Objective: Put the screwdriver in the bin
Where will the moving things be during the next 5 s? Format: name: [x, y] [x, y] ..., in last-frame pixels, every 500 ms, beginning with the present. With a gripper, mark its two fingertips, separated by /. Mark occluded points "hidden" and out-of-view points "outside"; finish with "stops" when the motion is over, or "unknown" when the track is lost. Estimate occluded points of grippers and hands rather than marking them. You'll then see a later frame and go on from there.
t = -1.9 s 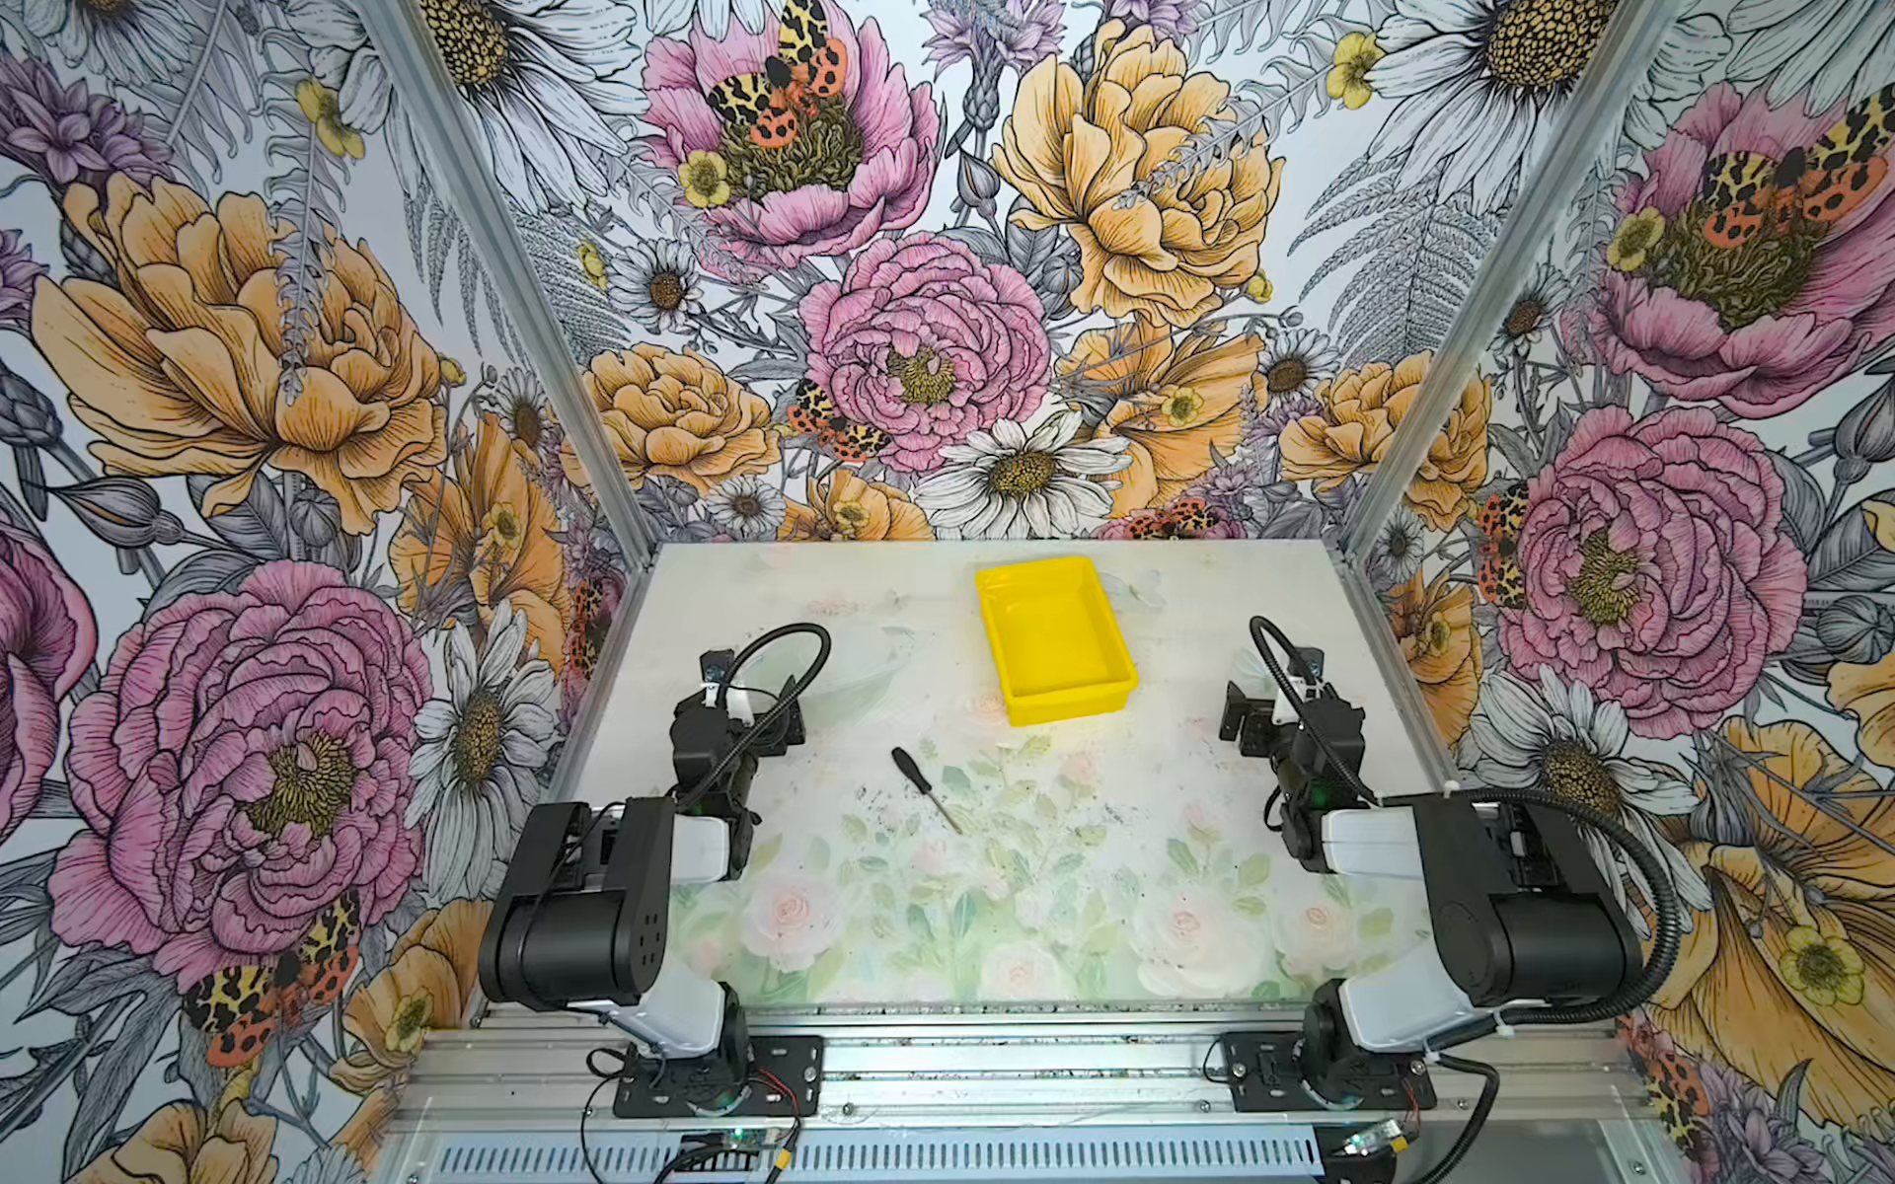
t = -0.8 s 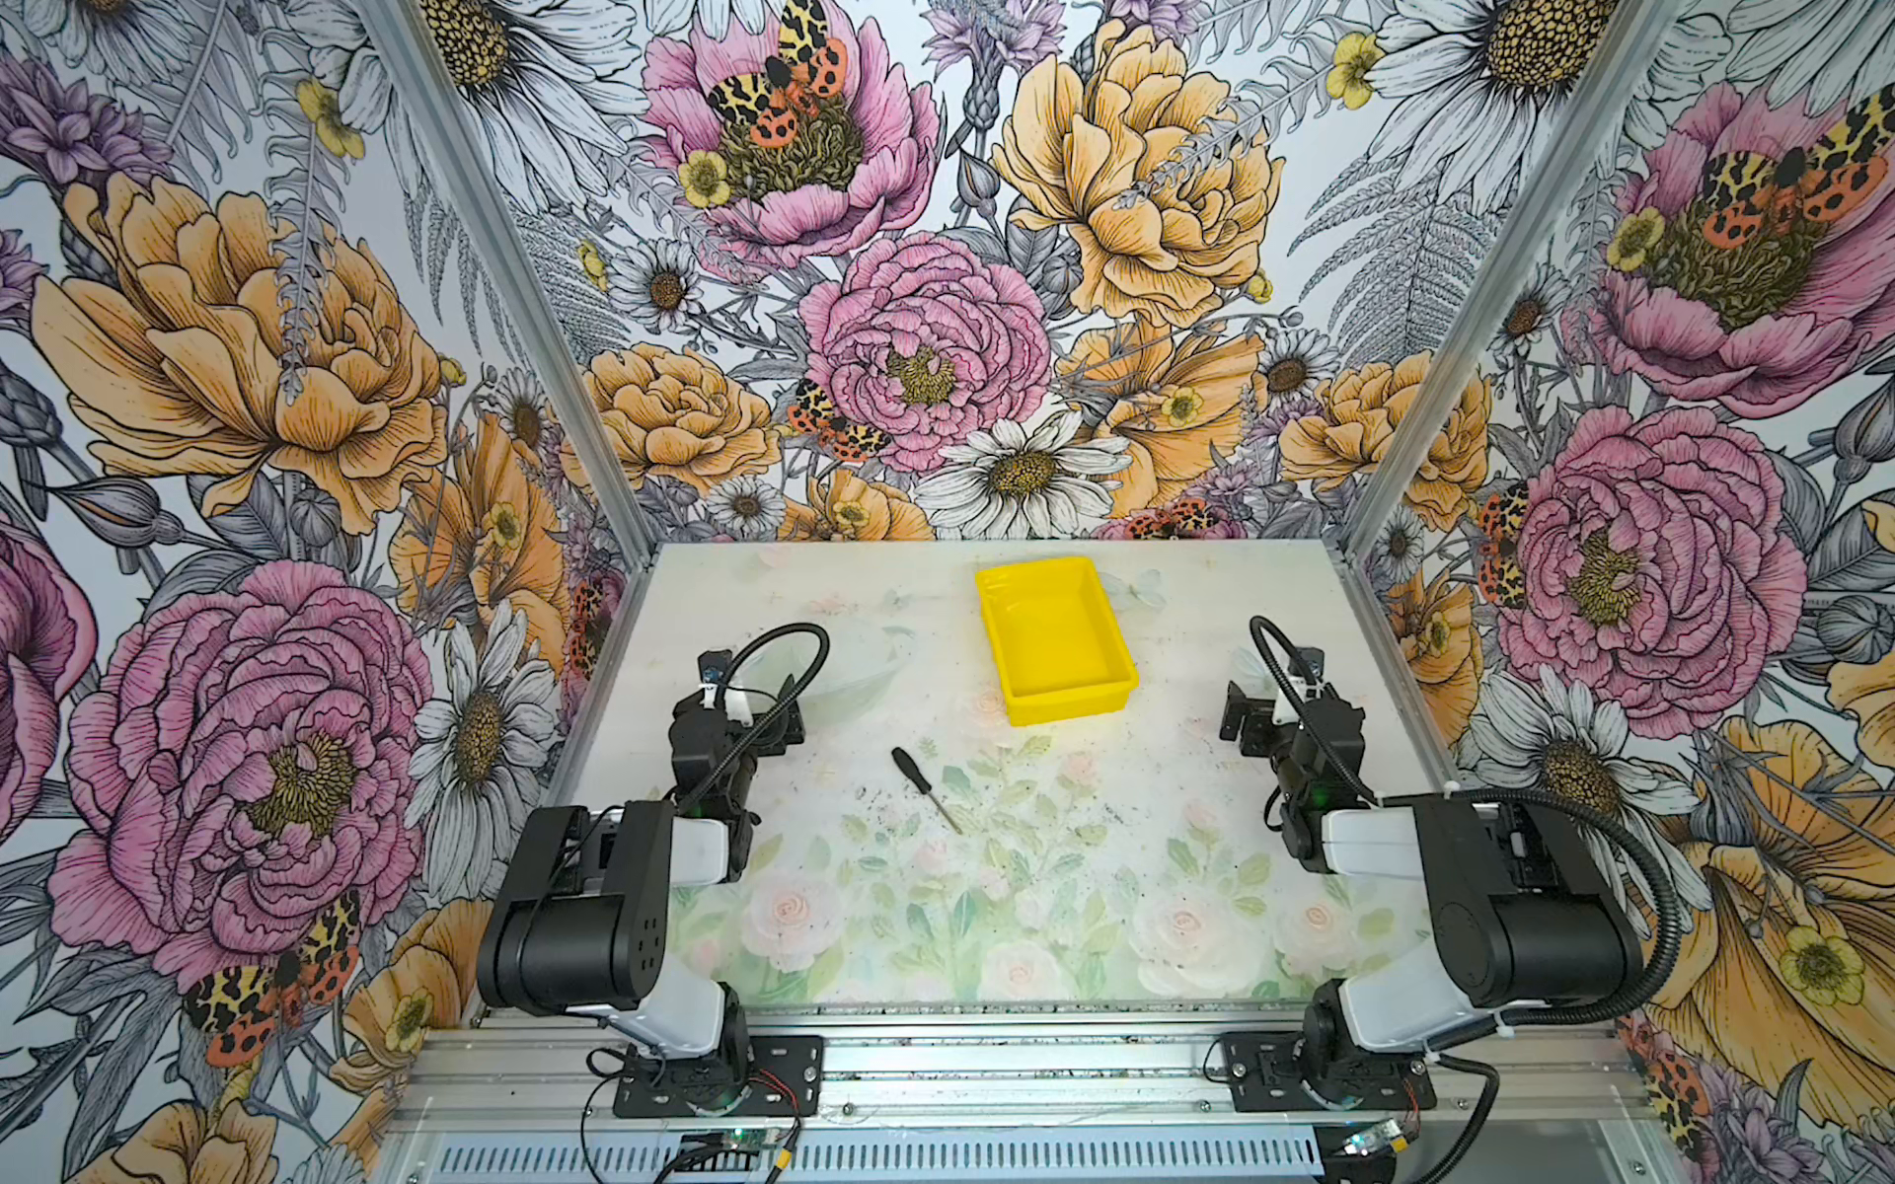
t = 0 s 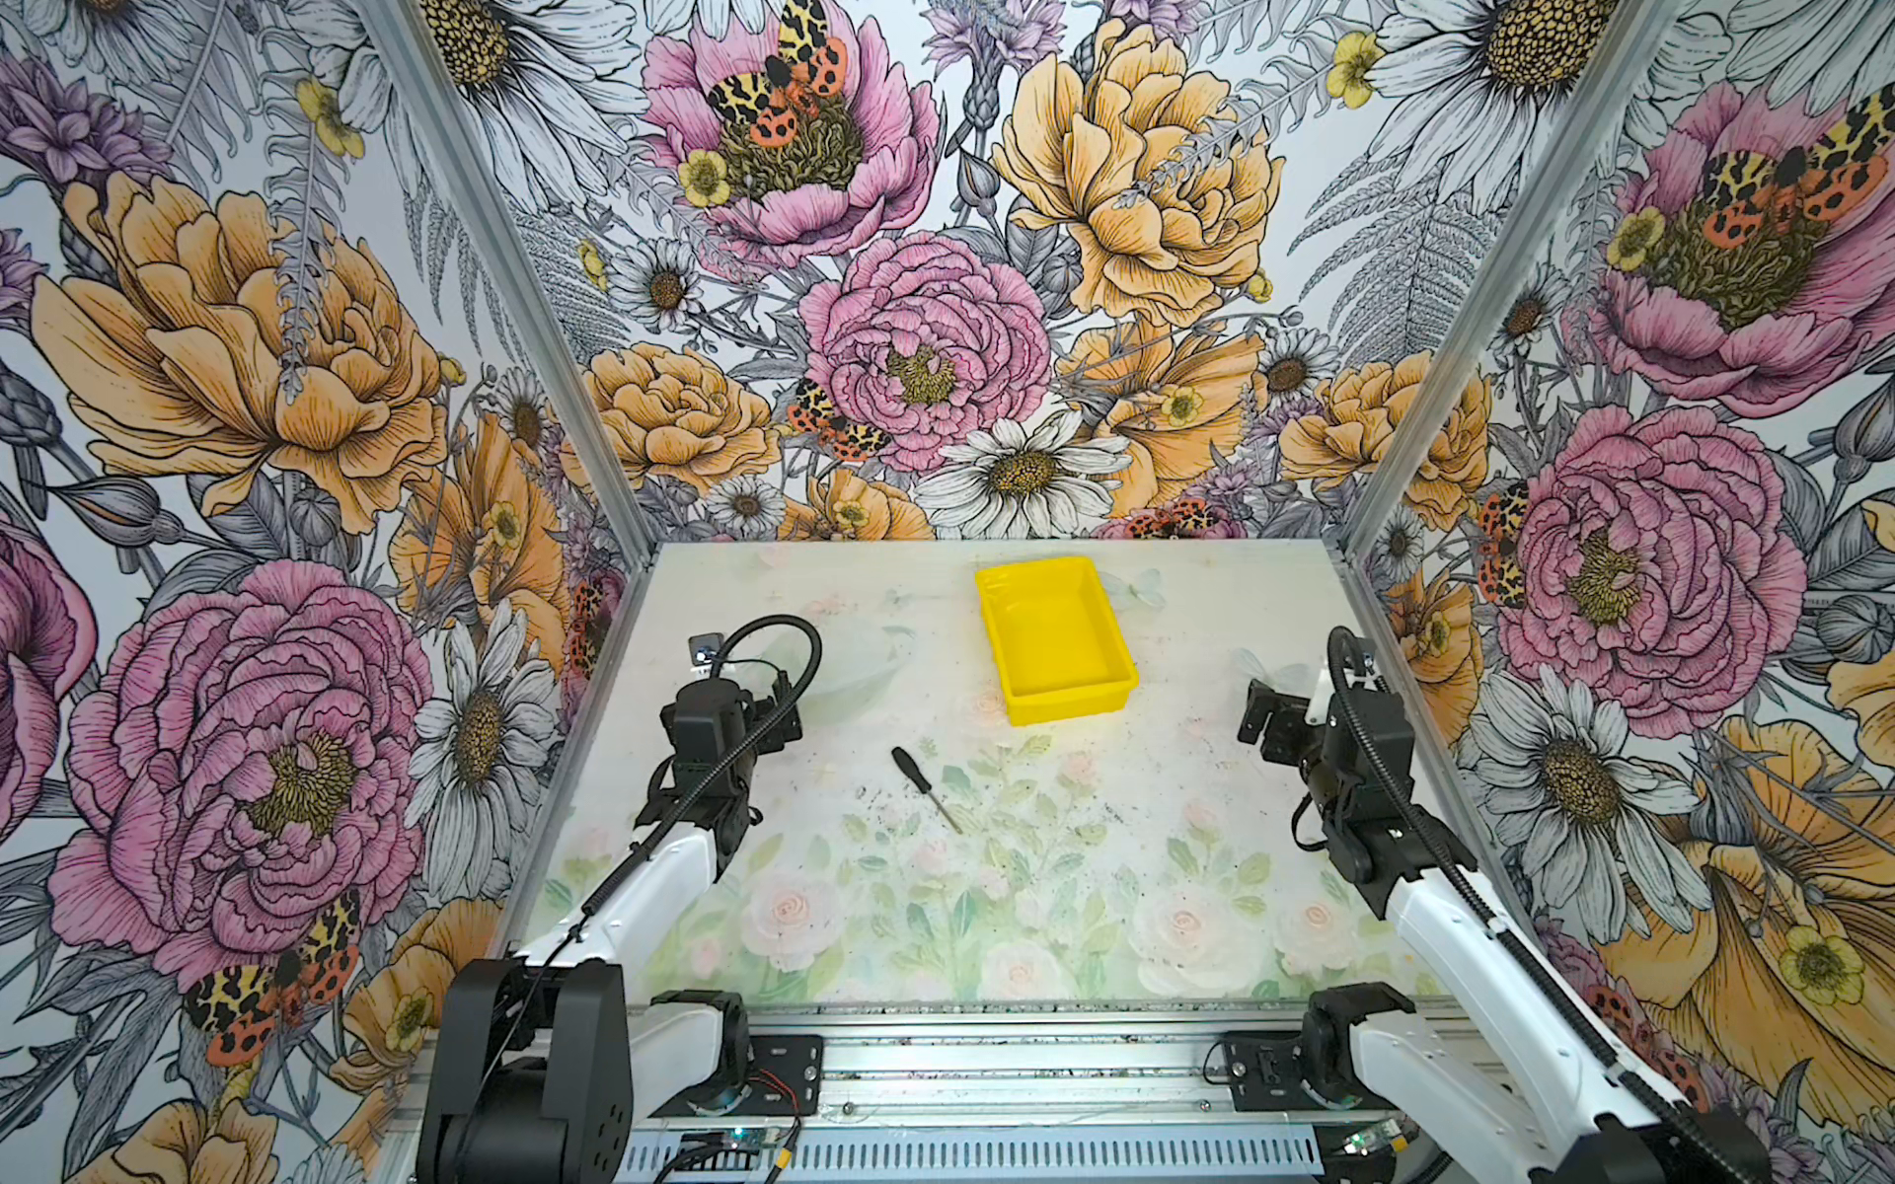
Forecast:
black-handled screwdriver: [924, 787] [924, 787] [924, 787] [924, 787] [924, 787] [924, 787] [922, 789] [923, 790] [931, 816] [961, 797] [988, 688]
left gripper: [725, 740]/[794, 737] [731, 731]/[794, 716] [805, 793]/[853, 781] [869, 812]/[918, 795] [891, 801]/[952, 777] [896, 794]/[953, 766] [899, 787]/[935, 767] [902, 781]/[923, 770] [910, 805]/[931, 793] [943, 783]/[963, 773] [973, 676]/[993, 667]
right gripper: [1243, 737]/[1306, 746] [1243, 787]/[1303, 802] [1211, 778]/[1261, 796] [1174, 795]/[1222, 815] [1161, 791]/[1208, 812] [1161, 790]/[1208, 811] [1161, 790]/[1208, 811] [1161, 790]/[1208, 811] [1161, 790]/[1208, 811] [1161, 786]/[1208, 806] [1154, 767]/[1201, 785]

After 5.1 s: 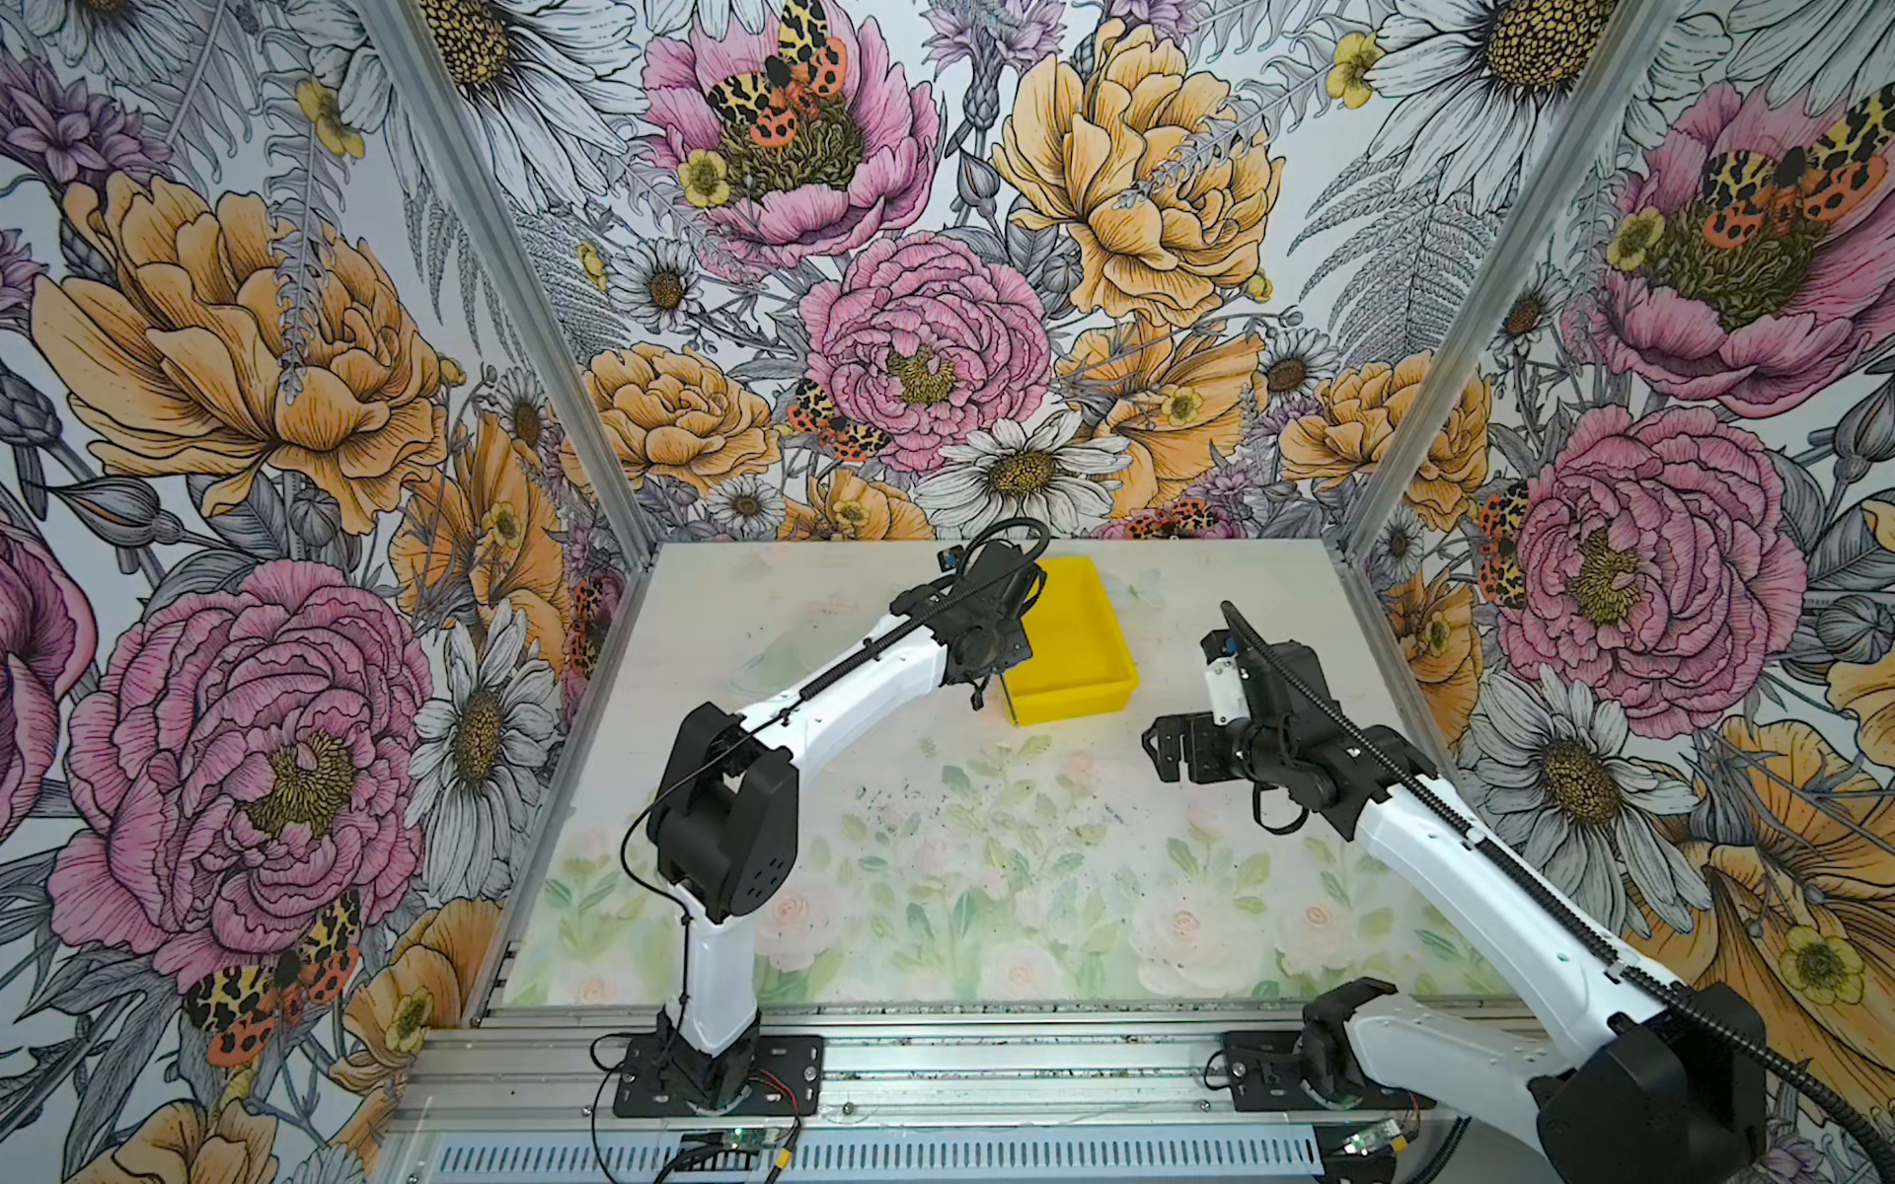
black-handled screwdriver: [995, 654] [1029, 628] [1040, 637] [1045, 645] [1050, 645] [1066, 645] stops
left gripper: [980, 642]/[1001, 633] [1014, 616]/[1035, 610] [1025, 626]/[1046, 620] [1033, 633]/[1054, 628] [1030, 634]/[1059, 628] [1019, 640]/[1071, 633] [992, 674]/[1049, 665] [902, 753]/[960, 747] [796, 760]/[857, 751] [741, 782]/[807, 779] [716, 773]/[785, 770]
right gripper: [1152, 761]/[1199, 778] [1149, 735]/[1196, 750] [1149, 729]/[1196, 744] [1153, 728]/[1200, 742] [1160, 724]/[1207, 740] [1169, 725]/[1216, 742] [1183, 739]/[1230, 757] [1206, 764]/[1255, 783] [1239, 792]/[1297, 808] [1250, 789]/[1312, 798] [1238, 755]/[1300, 761]

